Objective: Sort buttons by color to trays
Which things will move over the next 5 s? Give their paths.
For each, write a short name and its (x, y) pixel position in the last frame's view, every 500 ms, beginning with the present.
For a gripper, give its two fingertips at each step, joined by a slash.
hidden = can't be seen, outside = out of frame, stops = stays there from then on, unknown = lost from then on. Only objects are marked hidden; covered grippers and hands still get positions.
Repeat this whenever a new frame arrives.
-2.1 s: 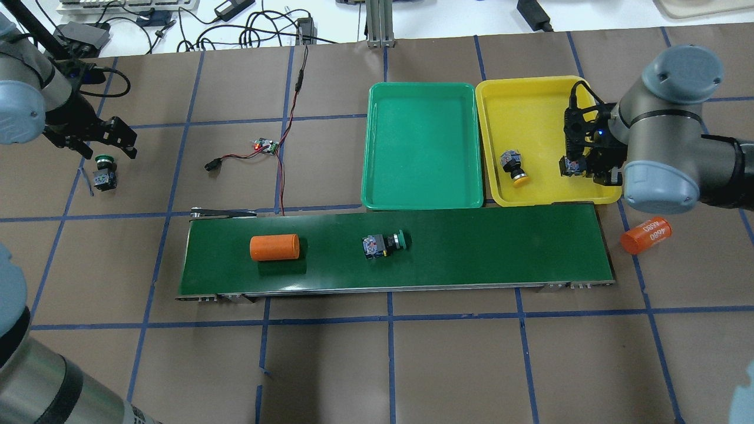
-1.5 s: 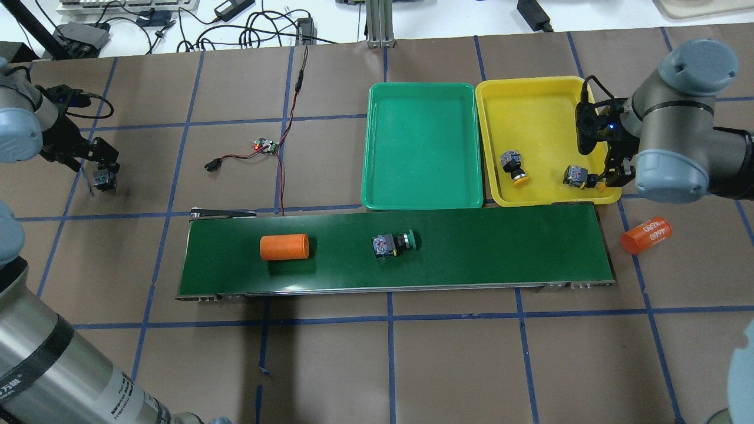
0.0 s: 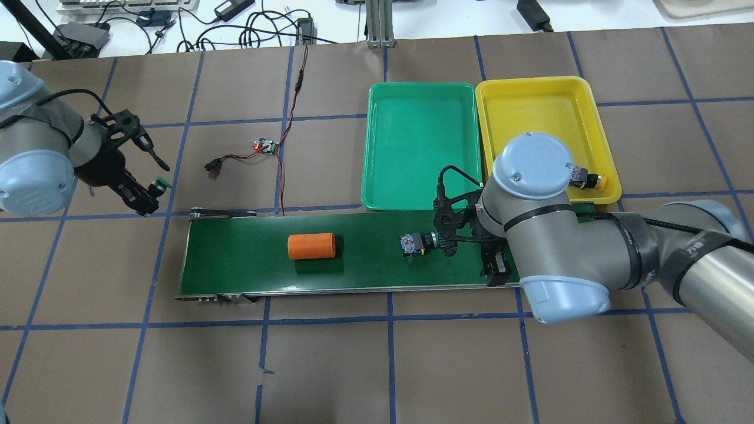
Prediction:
green push button: (422, 243) (430, 243) (439, 243) (448, 243) (454, 242) (448, 207) (432, 144) stops
green push button: (151, 196) (206, 221) (239, 241) (250, 247) (257, 249) (264, 248) (274, 247) (285, 247) (292, 247) (303, 246) (312, 246)
plain orange cylinder: (311, 246) (320, 245) (329, 245) (338, 245) (345, 245) (353, 245) (365, 244) (374, 244) (382, 244) (393, 243) (403, 243)
robot's left gripper: (145, 196)/(156, 209) (209, 214)/(210, 234) (240, 234)/(235, 255) (241, 235)/(237, 261) (231, 208)/(233, 251) (210, 180)/(231, 217) (188, 151)/(228, 172) (181, 172)/(235, 175) (155, 172)/(214, 171) (149, 163)/(208, 160) (150, 168)/(209, 165)
robot's right gripper: (484, 270)/(477, 224) (484, 265)/(477, 220) (479, 253)/(471, 209) (468, 260)/(461, 217) (468, 249)/(465, 230) (467, 198)/(465, 182) (445, 149)/(443, 134) (438, 151)/(435, 120) (455, 144)/(451, 103) (513, 185)/(505, 140) (538, 203)/(530, 158)

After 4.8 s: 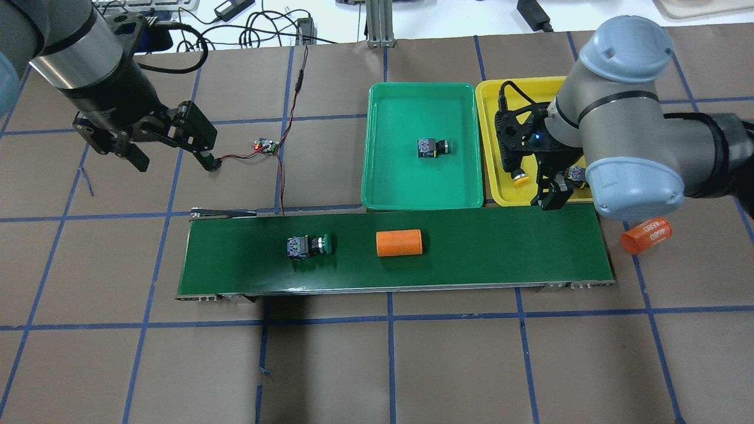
green push button: (309, 246) (317, 246) (325, 245) (334, 245) (342, 245) (350, 245) (358, 244) (366, 244) (375, 244) (382, 243) (389, 243)
plain orange cylinder: (399, 243) (408, 243) (416, 243) (425, 242) (433, 242) (441, 241) (450, 241) (457, 240) (466, 240) (474, 240) (481, 240)
robot's right gripper: (534, 201)/(525, 156) (528, 203)/(520, 159) (528, 219)/(518, 177) (521, 248)/(509, 206) (518, 270)/(504, 227) (515, 268)/(507, 224) (514, 261)/(506, 217) stops

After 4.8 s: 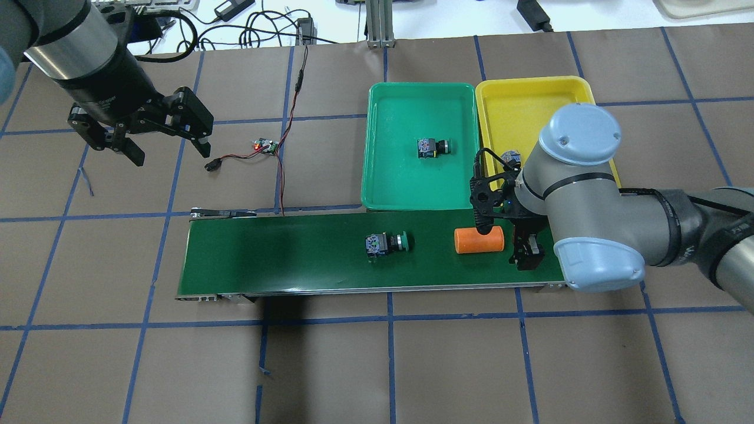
green push button: (386, 243) (393, 243) (401, 243) (409, 243) (418, 243) (426, 241) (433, 241) (440, 241) (449, 241) (457, 240) (465, 240)
plain orange cylinder: (478, 240) (485, 240) (493, 239) (501, 239) (509, 239) (518, 239) (525, 238) (532, 238) (541, 238) (549, 238) (557, 237)

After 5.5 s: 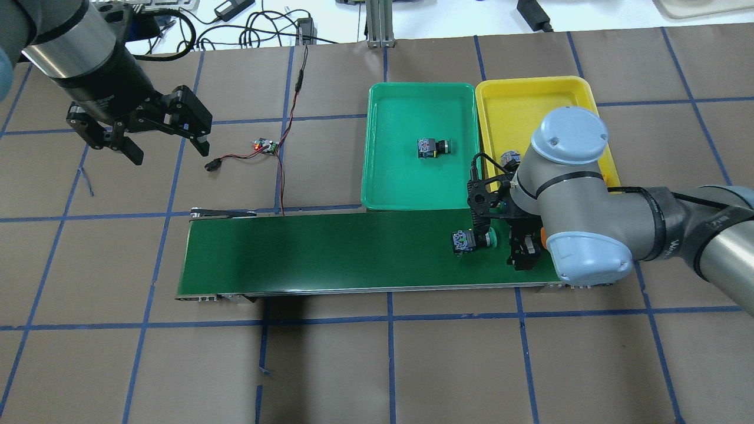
green push button: (474, 240) (482, 240) (489, 240) (494, 238) (491, 218) (475, 168) (444, 137) (444, 168) stops
plain orange cylinder: (565, 237) hidden hidden hidden hidden (642, 264) (648, 283) (649, 277) stops
robot's right gripper: (511, 260)/(503, 218) (510, 257)/(503, 215) (509, 257)/(502, 215) (507, 245)/(503, 225) (505, 229)/(502, 214) (483, 164)/(480, 149) (450, 134)/(445, 111) (457, 144)/(447, 102) (490, 146)/(477, 106) (523, 147)/(505, 101) (548, 183)/(526, 130)

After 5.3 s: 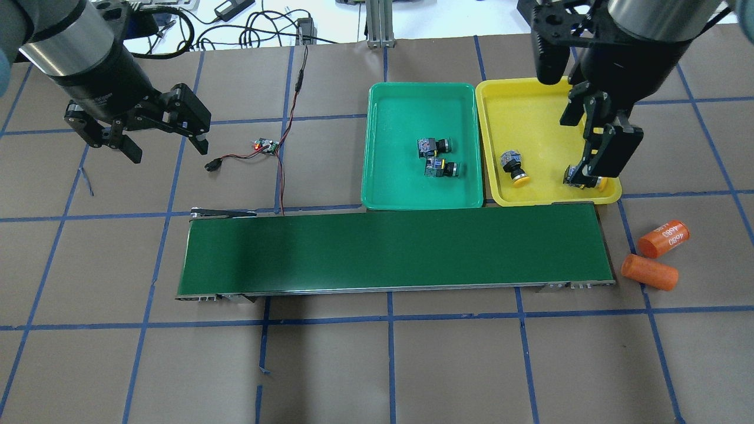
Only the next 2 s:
robot's right gripper: (573, 180)/(565, 128) (563, 167)/(605, 136) (544, 132)/(609, 123) (522, 122)/(590, 122) (517, 137)/(583, 138)

